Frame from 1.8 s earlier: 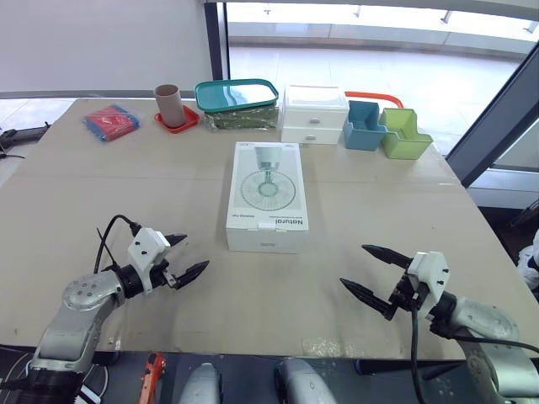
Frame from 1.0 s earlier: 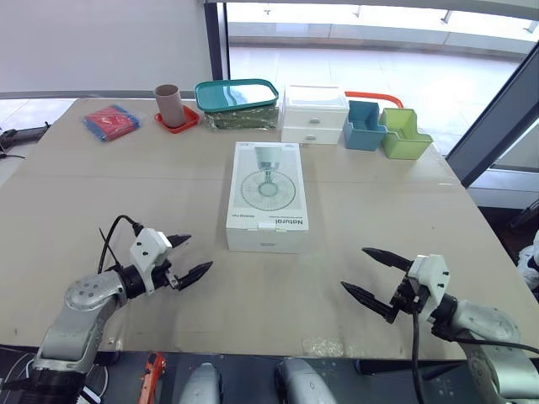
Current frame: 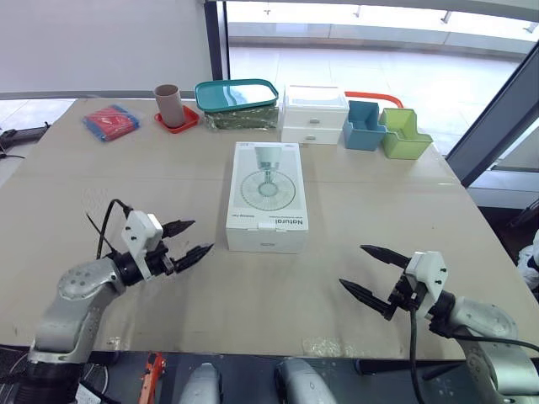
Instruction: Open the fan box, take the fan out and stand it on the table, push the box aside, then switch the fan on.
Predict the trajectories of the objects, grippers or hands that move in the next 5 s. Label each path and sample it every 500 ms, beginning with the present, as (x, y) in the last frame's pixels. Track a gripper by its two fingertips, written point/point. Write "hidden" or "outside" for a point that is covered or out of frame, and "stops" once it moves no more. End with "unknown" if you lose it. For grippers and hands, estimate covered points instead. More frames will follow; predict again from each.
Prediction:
white cardboard fan box: (268, 198) (268, 198) (268, 198) (268, 198) (268, 198) (268, 198) (268, 198) (268, 198) (268, 198) (268, 206) (269, 212)
left gripper: (196, 221)/(215, 244) (237, 210)/(238, 211) (240, 213)/(241, 215) (243, 215)/(244, 216) (244, 214)/(245, 216) (245, 214)/(246, 216) (247, 216)/(248, 217) stops
right gripper: (360, 246)/(339, 279) (345, 216)/(323, 252) (307, 204)/(289, 243) (281, 194)/(265, 233) (282, 192)/(266, 231) (283, 192)/(268, 232) (289, 204)/(276, 245) (295, 215)/(283, 258) (294, 226)/(285, 268) (290, 242)/(284, 286) (295, 255)/(288, 298)

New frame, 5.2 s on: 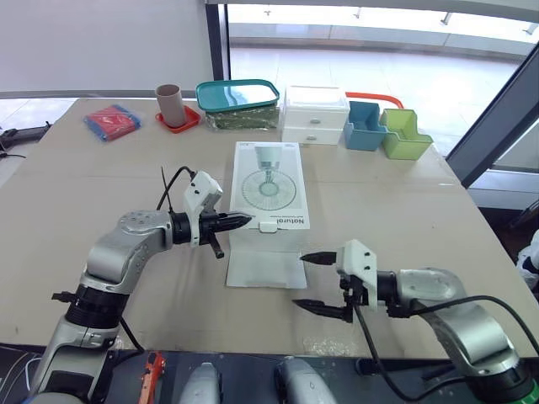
left gripper: (252, 216)/(253, 218) (252, 216)/(253, 217) (253, 215)/(254, 217) (253, 215)/(254, 216) (254, 215)/(255, 216) (254, 214)/(255, 216) (253, 212)/(254, 214) (250, 209)/(251, 211) (246, 206)/(247, 208) (242, 190)/(243, 192) (236, 169)/(237, 171)
right gripper: (299, 258)/(291, 300) (301, 253)/(290, 291) (303, 248)/(289, 281) (305, 243)/(287, 271) (303, 251)/(286, 281) (303, 255)/(286, 287) (302, 253)/(287, 281) (298, 252)/(289, 269) (295, 250)/(291, 257) (292, 228)/(291, 230) (293, 203)/(292, 206)

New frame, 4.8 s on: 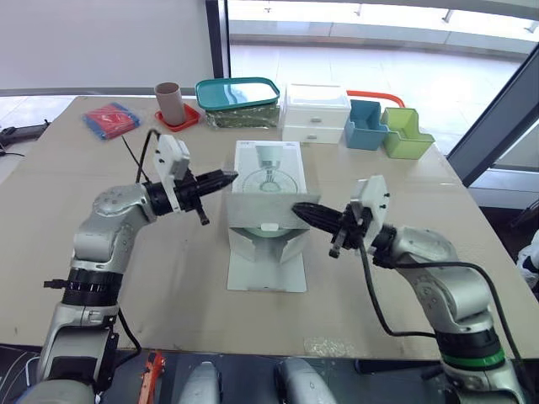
left gripper: (237, 173)/(238, 175) (233, 163)/(234, 166) (241, 181)/(242, 183) (248, 199)/(249, 200) (250, 201)/(251, 202) (251, 203)/(252, 205) stops
right gripper: (292, 206)/(291, 209) (294, 199)/(293, 201) (293, 200)/(292, 202) (292, 201)/(291, 204) (286, 206)/(286, 208) (280, 210)/(280, 213) (272, 235)/(271, 237) (284, 249)/(283, 252) (312, 245)/(311, 247) (314, 231)/(313, 233) (310, 222)/(309, 224)

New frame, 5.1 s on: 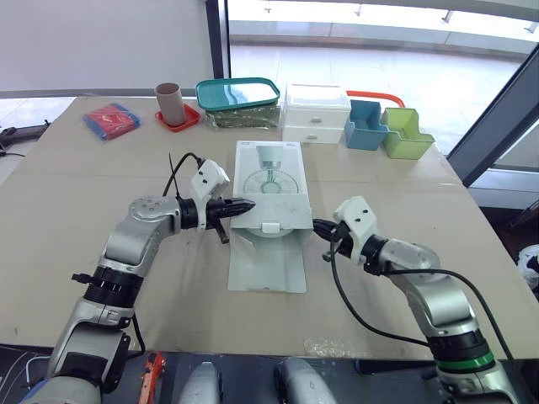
left gripper: (255, 202)/(256, 204) (257, 203)/(258, 205) (258, 204)/(259, 207) (259, 205)/(259, 207) (259, 205)/(260, 207) (261, 205)/(262, 207) (261, 205)/(262, 207) (261, 205)/(262, 207) (262, 205)/(263, 207) (263, 206)/(264, 208) (264, 220)/(265, 221)
right gripper: (309, 221)/(308, 223) (308, 219)/(307, 222) (307, 218)/(306, 221) (307, 218)/(306, 221) (307, 219)/(307, 221) (317, 222)/(316, 225) (344, 210)/(343, 212) (344, 190)/(343, 192) (282, 199)/(281, 201) (281, 206)/(280, 209) (281, 205)/(280, 208)

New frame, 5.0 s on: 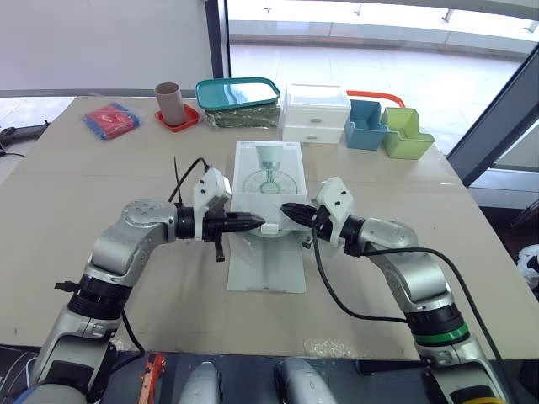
left gripper: (264, 220)/(265, 221) (249, 238)/(249, 240) (232, 245)/(232, 247) (219, 222)/(220, 225) (224, 214)/(225, 216) (228, 214)/(228, 217) (230, 215)/(230, 217) (228, 215)/(229, 217) (228, 231)/(229, 234) (232, 236)/(232, 239) (243, 258)/(244, 261)

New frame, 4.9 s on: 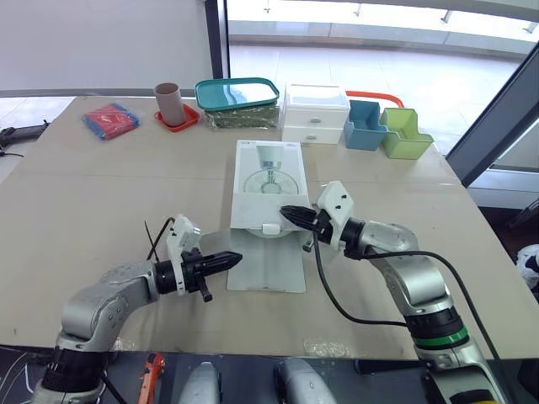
mint green desk fan: (270, 200) (269, 200) (269, 200) (269, 200) (270, 200) (270, 200) (270, 200) (271, 200) (273, 199) (273, 199) (269, 214)
left gripper: (242, 255)/(243, 258) (247, 272)/(248, 275) (255, 277)/(256, 279) (260, 263)/(262, 265) (264, 251)/(266, 253) (269, 242)/(271, 245) (274, 232)/(277, 237) (274, 230)/(277, 235) (272, 229)/(276, 233) (270, 229)/(273, 233) (264, 246)/(267, 249)

